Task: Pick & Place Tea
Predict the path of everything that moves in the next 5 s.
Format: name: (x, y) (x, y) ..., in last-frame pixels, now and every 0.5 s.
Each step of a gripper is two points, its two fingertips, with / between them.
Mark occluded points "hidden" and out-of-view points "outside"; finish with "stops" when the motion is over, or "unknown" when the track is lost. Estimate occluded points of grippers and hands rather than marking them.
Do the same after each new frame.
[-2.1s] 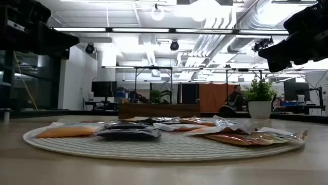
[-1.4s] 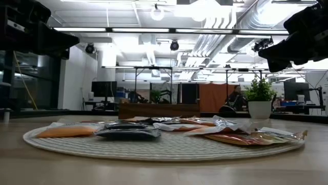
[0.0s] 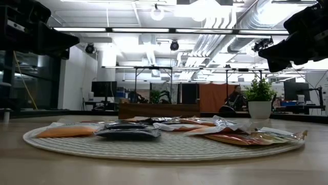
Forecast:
robot's right gripper: (259, 54)/(259, 54) (259, 54)/(259, 54) (259, 54)/(259, 54) (259, 54)/(259, 54) (260, 53)/(260, 53) (255, 43)/(255, 43) (243, 46)/(243, 47) (248, 71)/(248, 71) (249, 88)/(241, 94) (249, 111)/(241, 117) (250, 115)/(242, 122)

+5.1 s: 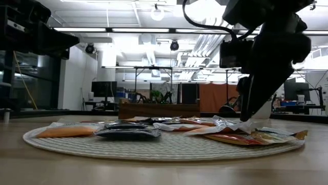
black and green tea packet: (229, 124) (227, 124) (225, 124) (223, 124) (222, 124) (220, 124) (221, 124) (217, 117) (205, 99) (190, 87) (174, 78)
black and green tea packet: (163, 120) (160, 120) (158, 120) (156, 120) (154, 120) (151, 120) stops
white and orange tea packet: (213, 122) (211, 122) (209, 122) (208, 122) (206, 122) (203, 122) stops
round woven placemat: (164, 140) (158, 140) (153, 141) (150, 141) (147, 141) (142, 141) stops
robot's right gripper: (251, 114)/(243, 122) (248, 125)/(241, 131) (246, 124)/(240, 130) (251, 122)/(245, 130) (249, 129)/(245, 134) (246, 135)/(243, 137) (243, 137)/(243, 137) (238, 124)/(238, 124) (222, 93)/(222, 93) (199, 62)/(199, 62) (182, 68)/(182, 68)

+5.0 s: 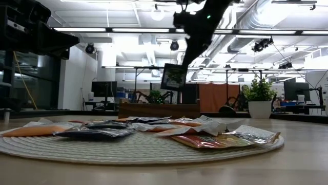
black and green tea packet: (174, 78) (160, 86) (160, 97) (161, 101) (161, 104) stops
robot's right gripper: (182, 68)/(182, 68) (167, 77)/(167, 77) (167, 89)/(167, 89) (170, 93)/(170, 93) (169, 94)/(170, 93) (170, 93)/(171, 91) (174, 72)/(177, 69) (174, 63)/(179, 72) (163, 83)/(175, 100) (171, 95)/(185, 110) (164, 104)/(180, 117)

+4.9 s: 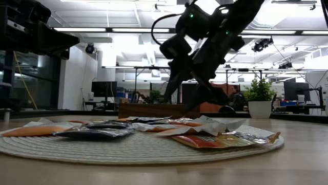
black and green tea packet: (150, 120) (150, 120) (150, 120) (150, 120) (150, 120) (149, 119) (147, 117) (145, 115) (154, 98) (162, 85) (161, 88)
robot's right gripper: (165, 100)/(180, 114) (160, 101)/(176, 115) (160, 101)/(175, 115) (153, 105)/(169, 119) (155, 108)/(171, 121) (160, 113)/(169, 120) (166, 117)/(166, 117) (164, 107)/(164, 107) (164, 79)/(164, 79) (173, 68)/(173, 68) (172, 72)/(172, 72)

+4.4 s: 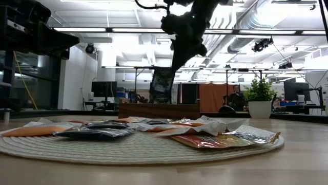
black and green tea packet: (162, 84) (161, 88) (161, 91) (160, 95) (160, 99) (161, 103) stops
robot's right gripper: (173, 70)/(173, 70) (173, 69)/(173, 69) (169, 79)/(169, 79) (171, 93)/(171, 93) (171, 93)/(171, 93) (170, 92)/(170, 91) (167, 86)/(170, 84) (183, 63)/(183, 68) (216, 75)/(211, 84) (224, 101)/(218, 110) (215, 111)/(209, 119)

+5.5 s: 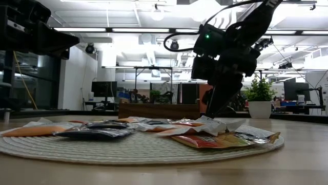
white and orange tea packet: (202, 122) (202, 122) (203, 122) (204, 120) (201, 111) (195, 97) (188, 83) (187, 88) (188, 98) (188, 103) (188, 105)
robot's right gripper: (209, 115)/(205, 122) (209, 116)/(205, 123) (206, 119)/(204, 123) (204, 119)/(204, 119) (205, 93)/(205, 93) (196, 62)/(196, 62) (185, 64)/(185, 64) (180, 76)/(180, 76) (182, 90)/(182, 90) (182, 95)/(182, 95) (183, 95)/(182, 94)

